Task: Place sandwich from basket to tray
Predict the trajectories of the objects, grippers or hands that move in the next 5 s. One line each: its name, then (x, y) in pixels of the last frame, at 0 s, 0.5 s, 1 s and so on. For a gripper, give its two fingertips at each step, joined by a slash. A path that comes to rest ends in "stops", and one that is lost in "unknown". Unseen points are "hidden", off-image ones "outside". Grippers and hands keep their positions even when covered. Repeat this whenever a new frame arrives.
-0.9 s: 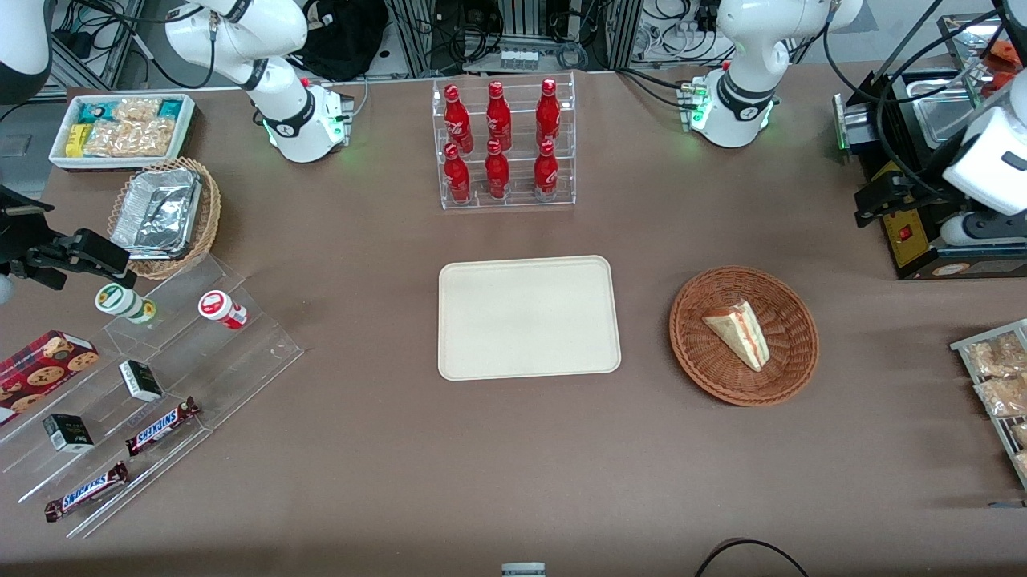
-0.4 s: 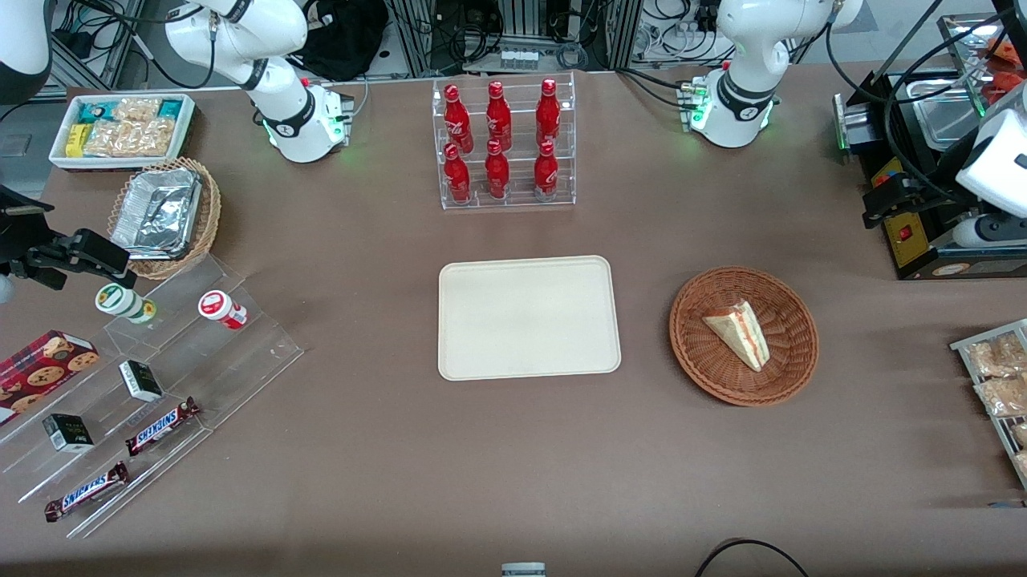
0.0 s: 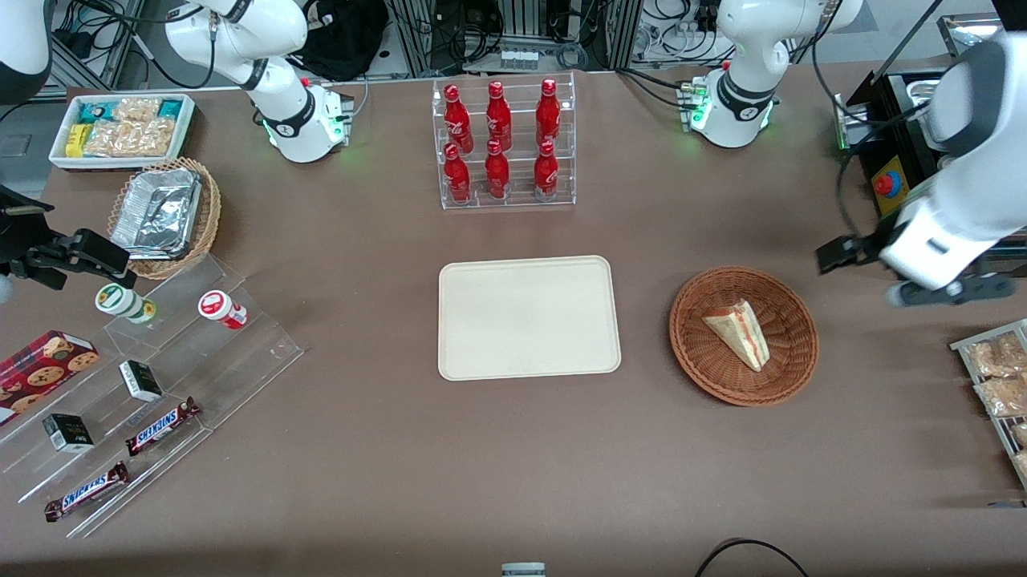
triangular sandwich: (740, 333) (740, 333) (740, 333) (740, 333) (741, 348) (731, 333) (657, 318) (570, 318) (536, 319) stops
gripper: (824, 267)/(884, 261) (752, 302)/(801, 295) (737, 314)/(776, 296) (726, 328)/(760, 308) (732, 334)/(747, 325) (739, 319)/(746, 315) (643, 290)/(650, 288) (565, 293)/(572, 293) (531, 297)/(538, 297) (524, 299)/(536, 299) (519, 303)/(564, 300)

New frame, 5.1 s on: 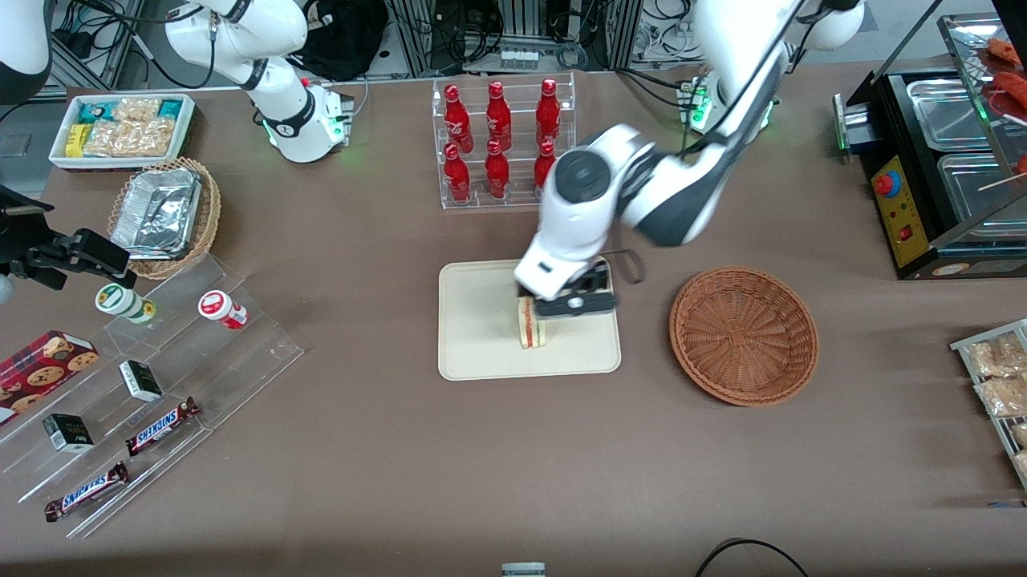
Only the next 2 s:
gripper: (539, 301)/(587, 295) (662, 263)/(718, 244) (773, 230)/(836, 213) (870, 213)/(935, 204) (878, 214)/(944, 206)

